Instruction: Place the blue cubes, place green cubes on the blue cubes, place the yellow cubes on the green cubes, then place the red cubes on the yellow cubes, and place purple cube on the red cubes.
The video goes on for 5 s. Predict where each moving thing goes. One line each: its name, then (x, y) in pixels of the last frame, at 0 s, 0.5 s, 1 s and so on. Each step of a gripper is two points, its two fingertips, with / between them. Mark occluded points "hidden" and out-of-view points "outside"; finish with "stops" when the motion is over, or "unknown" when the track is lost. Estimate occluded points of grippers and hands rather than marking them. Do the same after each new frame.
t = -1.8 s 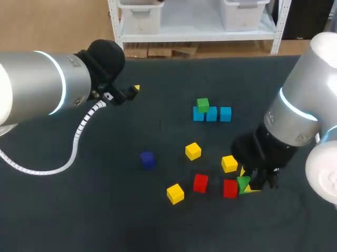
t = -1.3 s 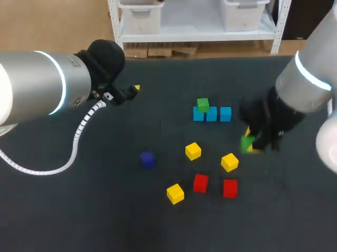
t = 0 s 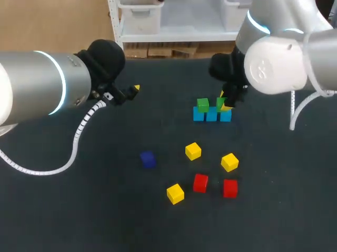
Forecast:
robot's right gripper: (225, 109)/(224, 101) (222, 110)/(220, 102) (222, 108)/(221, 100) (222, 108)/(221, 101) (222, 108)/(221, 101) (223, 111)/(220, 98) (229, 104)/(225, 82) (240, 124)/(233, 99) (240, 160)/(229, 132) (235, 169)/(222, 141) (219, 169)/(201, 142)

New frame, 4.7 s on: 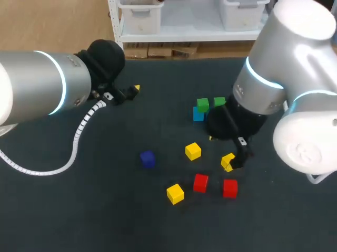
yellow cube: (193, 151) (193, 151) (193, 151) (194, 150) (197, 140) (205, 114) (210, 93) stops
robot's right gripper: (228, 167)/(214, 139) (214, 167)/(196, 141) (200, 159)/(188, 139) (198, 155)/(191, 145) (201, 146)/(196, 137) (209, 115)/(206, 106) (213, 97)/(212, 88) stops

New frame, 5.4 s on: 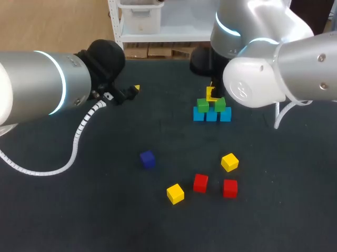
robot's right gripper: (214, 98)/(214, 89) (214, 98)/(214, 89) (216, 100)/(215, 91) (216, 103)/(216, 94) (215, 102)/(215, 93) (214, 101)/(214, 92) (214, 104)/(214, 90) (215, 107)/(215, 81) (215, 102)/(215, 86) (216, 100)/(216, 85) (221, 103)/(222, 77)

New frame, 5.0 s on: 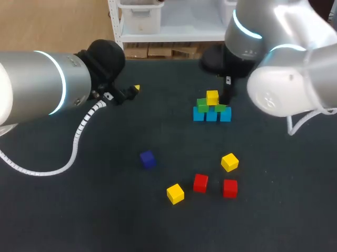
yellow cube: (230, 162) (230, 162) (230, 162) (230, 162) (230, 162) (231, 161) (236, 154) (237, 141) (234, 118) (231, 96) (228, 96)
robot's right gripper: (221, 103)/(222, 77) (241, 120)/(238, 95) (238, 138)/(233, 111) (240, 154)/(233, 126) (243, 165)/(230, 136) (239, 175)/(226, 151) (235, 169)/(230, 159) (243, 130)/(241, 120) (238, 107)/(237, 97) (232, 99)/(232, 89) (230, 99)/(229, 90)

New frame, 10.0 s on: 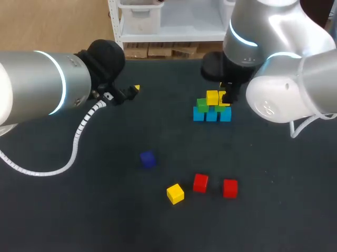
robot's right gripper: (225, 102)/(224, 87) (225, 105)/(224, 83) (225, 100)/(225, 86) (225, 102)/(225, 84) (231, 95)/(235, 69) (242, 80)/(252, 56) (254, 73)/(268, 53) (264, 71)/(280, 52) stops

